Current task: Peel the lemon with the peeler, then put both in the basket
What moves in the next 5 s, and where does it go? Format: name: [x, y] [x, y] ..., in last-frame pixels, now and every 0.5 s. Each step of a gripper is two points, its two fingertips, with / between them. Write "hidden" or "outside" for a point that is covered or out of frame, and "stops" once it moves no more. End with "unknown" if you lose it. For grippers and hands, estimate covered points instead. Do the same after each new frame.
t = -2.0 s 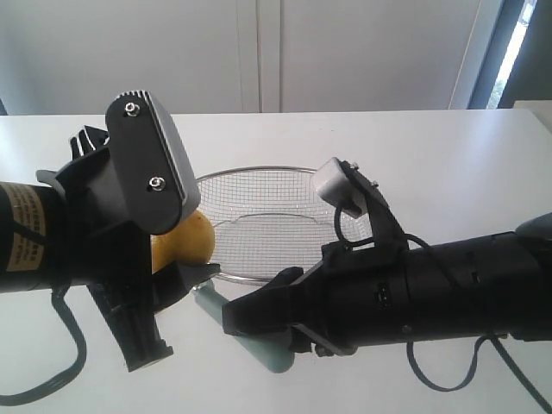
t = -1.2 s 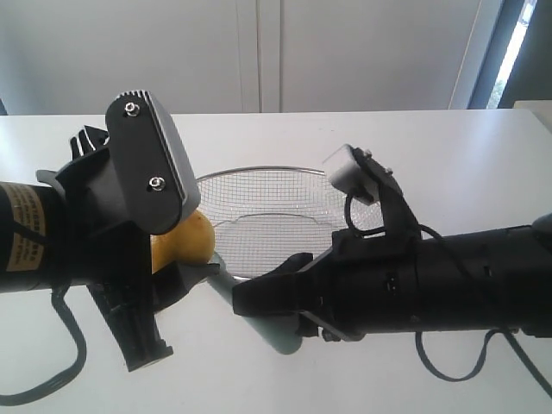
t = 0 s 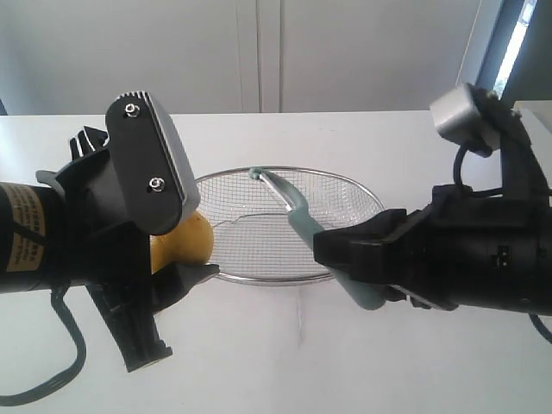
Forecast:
yellow lemon: [180, 242] [180, 242] [180, 242] [180, 242] [180, 242] [180, 242] [179, 242] [158, 229] [96, 179] [71, 155] [75, 154]
teal peeler: [316, 239] [309, 305] [254, 336] [241, 311] [243, 298] [257, 266] [303, 201] [396, 139] [432, 70] [365, 76] [272, 126]
robot's left gripper: [181, 201]/[213, 270] [181, 201]/[213, 270] [181, 201]/[214, 270] [181, 201]/[214, 270] [181, 201]/[214, 270] [181, 201]/[214, 270] [181, 201]/[214, 270] [170, 196]/[202, 266] [64, 123]/[119, 182] [54, 113]/[114, 169] [56, 112]/[116, 169]
robot's right gripper: [314, 248]/[335, 247] [302, 313]/[322, 314] [254, 345]/[272, 346] [234, 317]/[251, 317] [240, 313]/[257, 313] [253, 279]/[271, 279] [289, 223]/[308, 223] [394, 154]/[418, 152] [439, 73]/[469, 68] [395, 95]/[420, 85] [256, 128]/[276, 124]

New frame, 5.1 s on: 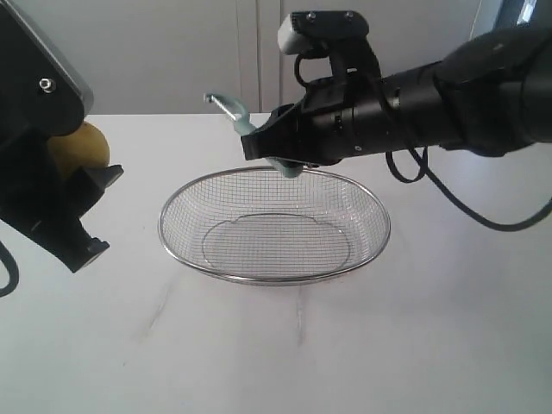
yellow lemon: [76, 154] [81, 154] [85, 155] [86, 155] [88, 157] [99, 165] [138, 146] [199, 180] [242, 226] [235, 231] [250, 231]
teal peeler: [254, 135] [274, 173] [295, 211] [294, 226] [289, 235] stops
robot's left gripper: [57, 112]/[117, 169] [58, 112]/[118, 168] [68, 116]/[127, 172] [70, 116]/[129, 172] [70, 116]/[129, 172] [63, 117]/[123, 173] [112, 126]/[171, 166] [231, 181]/[272, 195] [240, 218]/[277, 234] [219, 225]/[263, 235] [207, 196]/[248, 205]
robot's right gripper: [252, 142]/[271, 137] [293, 163]/[310, 154] [296, 217]/[311, 207] [297, 243]/[313, 233] [316, 196]/[327, 190] [403, 219]/[403, 219] stops

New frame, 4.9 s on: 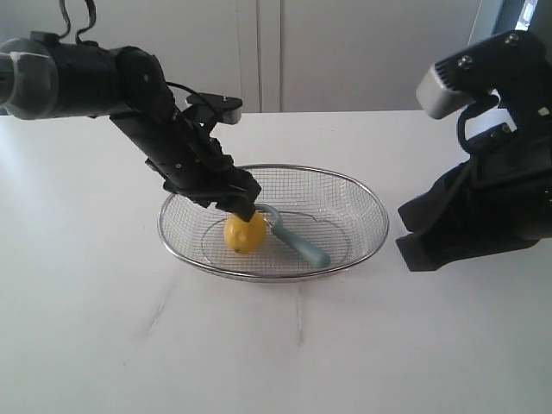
robot's left gripper: [210, 204]/[256, 214] [179, 141]/[182, 142] [14, 115]/[18, 116] outside outside outside outside outside outside outside outside
robot's right gripper: [406, 217]/[406, 217] [406, 217]/[406, 217] [406, 217]/[406, 217] [406, 217]/[406, 217] [533, 132]/[533, 132] outside outside outside outside outside outside

